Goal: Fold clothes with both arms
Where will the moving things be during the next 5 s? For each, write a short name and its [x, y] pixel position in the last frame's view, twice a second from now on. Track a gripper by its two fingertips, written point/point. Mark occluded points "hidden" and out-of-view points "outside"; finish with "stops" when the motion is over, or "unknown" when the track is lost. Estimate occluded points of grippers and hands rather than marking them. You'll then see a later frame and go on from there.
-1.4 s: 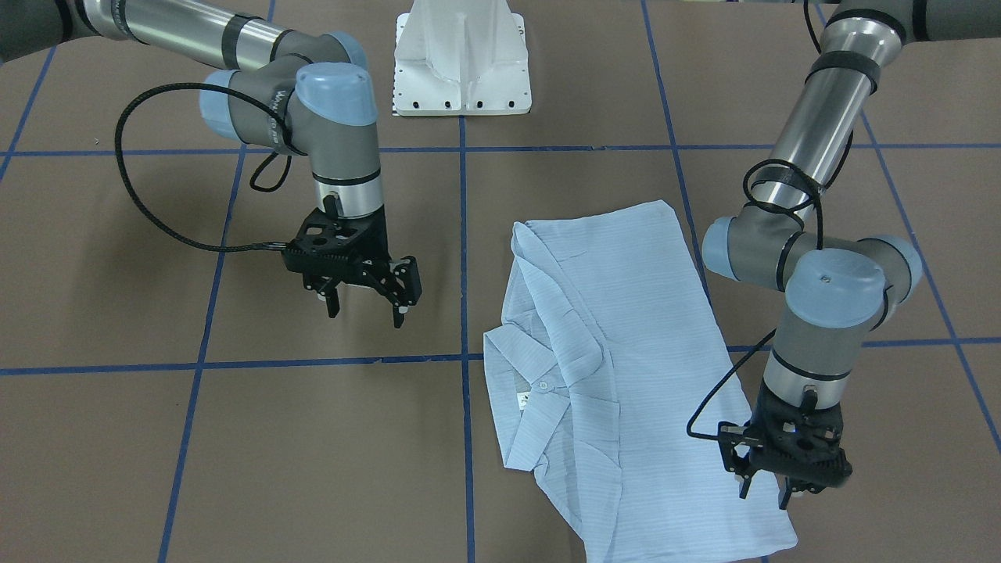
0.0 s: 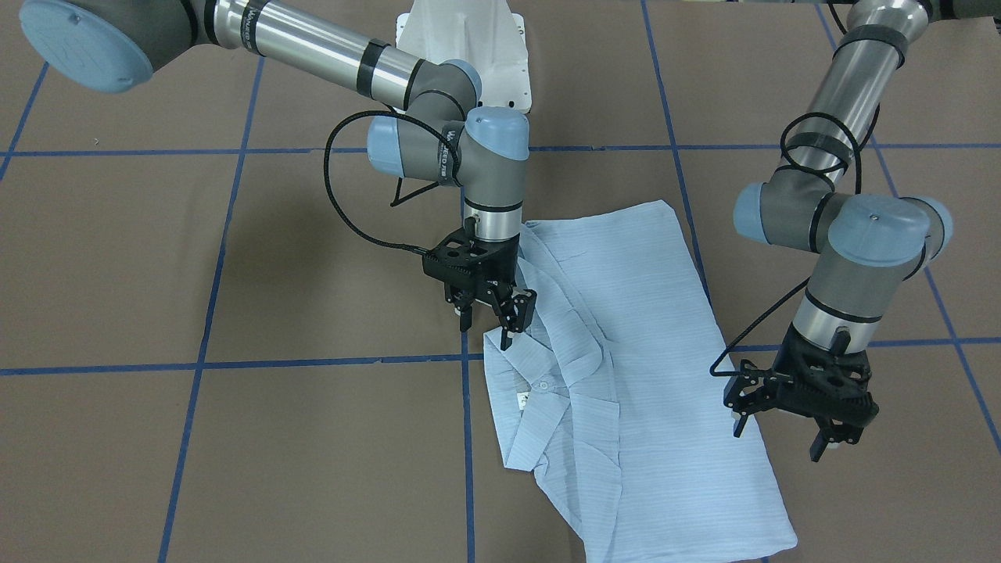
light blue shirt: [630, 385] [630, 385] [630, 385] [630, 384] [629, 382] [598, 374] [551, 363] [511, 353] stops
robot's left gripper: [810, 456]/[739, 433] [812, 452]/[740, 429] [813, 448]/[742, 425] [811, 446]/[740, 422] [814, 434]/[744, 411] stops
robot's right gripper: [505, 346]/[468, 330] [505, 343]/[472, 329] [508, 342]/[480, 330] [500, 338]/[500, 338] [503, 332]/[503, 332] [434, 302]/[434, 302] [380, 274]/[378, 274] [402, 271]/[359, 265] [468, 292]/[410, 283] [504, 303]/[450, 293] [497, 306]/[445, 295]

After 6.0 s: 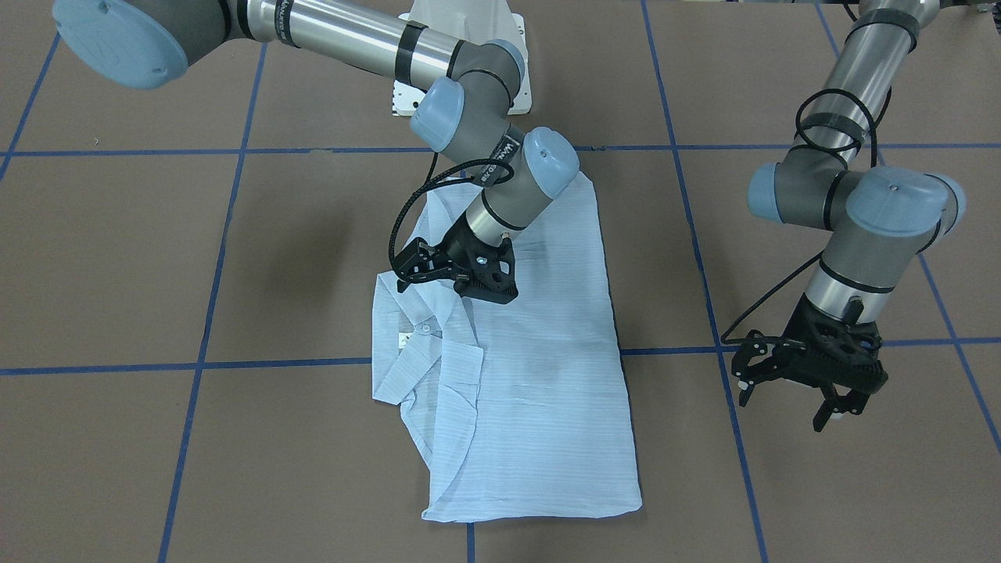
robot's left gripper: [813, 427]/[744, 403] [813, 427]/[744, 403] [803, 419]/[736, 395] [736, 339]/[678, 319] [650, 240]/[603, 226] [616, 215]/[571, 205] [606, 211]/[567, 203] [593, 196]/[559, 187] [594, 195]/[561, 187] [579, 194]/[574, 193] [573, 192]/[572, 192]
robot's right gripper: [450, 298]/[401, 289] [350, 300]/[297, 290] [314, 278]/[250, 274] [343, 248]/[279, 250] [372, 233]/[317, 233] [382, 227]/[329, 226] [383, 226]/[330, 226] [383, 226]/[331, 226] [384, 226]/[332, 226] [386, 225]/[334, 225] [392, 219]/[350, 211]

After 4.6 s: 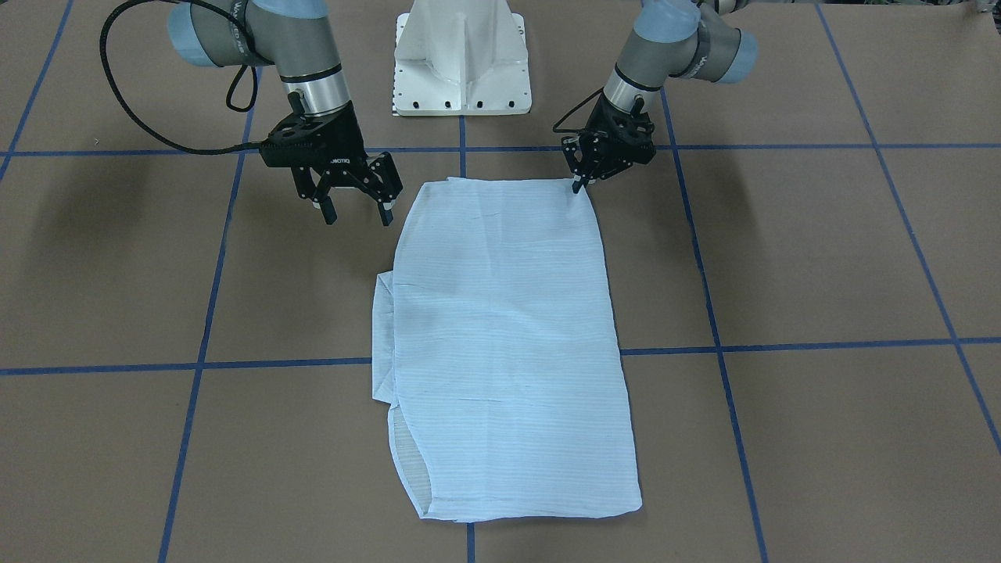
light blue shirt: [510, 352] [510, 352] [510, 352] [510, 352] [510, 352] [510, 352] [510, 352] [508, 335] [503, 298] [499, 268] [500, 265]
robot's left gripper: [576, 193]/[575, 193] [573, 192]/[572, 192] [571, 192]/[570, 191] [570, 190]/[570, 190] [570, 189]/[570, 188] [570, 188]/[570, 187] [570, 186]/[570, 186] [566, 182]/[565, 181] [556, 135]/[556, 135] [539, 76]/[539, 75] [567, 117]/[567, 117]
robot's right gripper: [387, 224]/[335, 223] [395, 216]/[364, 206] [425, 194]/[407, 181] [449, 195]/[430, 179] [460, 192]/[440, 176] [461, 191]/[443, 176] [457, 189]/[452, 184] [453, 193]/[452, 193] [439, 163]/[439, 163] [419, 108]/[419, 108] [429, 133]/[429, 133]

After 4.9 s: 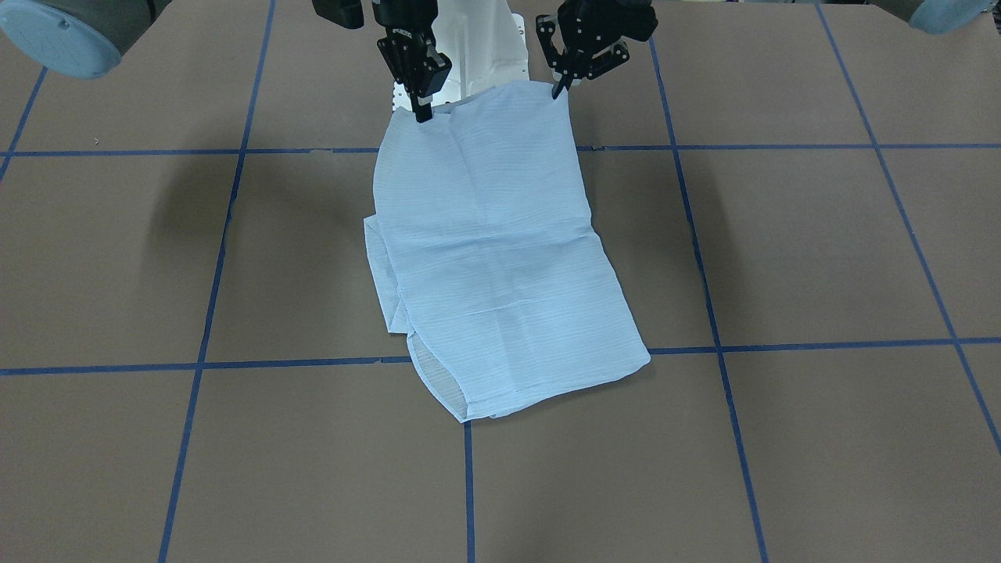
light blue shirt: [499, 261] [506, 282] [514, 308] [523, 327] [530, 337] stops
robot's left gripper: [558, 102]/[558, 101] [603, 194]/[602, 193] [628, 272]/[627, 272] [639, 342]/[638, 342] [654, 367]/[653, 367] [676, 379]/[636, 373] [690, 376]/[628, 366] [688, 374]/[626, 363] [688, 373]/[626, 363] [689, 370]/[627, 359] [690, 363]/[628, 351]
robot's right gripper: [424, 121]/[424, 121] [455, 233]/[455, 233] [500, 345]/[500, 345] [491, 378]/[491, 378] [488, 390]/[488, 390] [511, 396]/[479, 381] [480, 359]/[424, 339] [438, 313]/[387, 299] [449, 293]/[400, 281] [451, 287]/[402, 275] [445, 290]/[392, 280]

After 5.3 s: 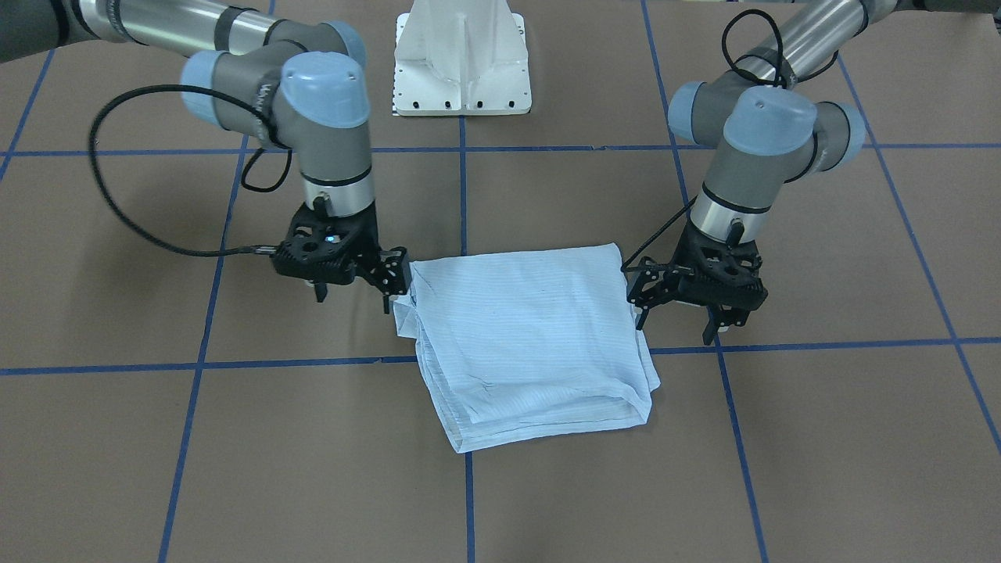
robot's left gripper: [705, 342]/[642, 327] [870, 318]/[795, 294] outside/[979, 239] outside outside outside outside outside stops
robot's right gripper: [389, 309]/[329, 298] [192, 326]/[114, 328] outside outside outside stops

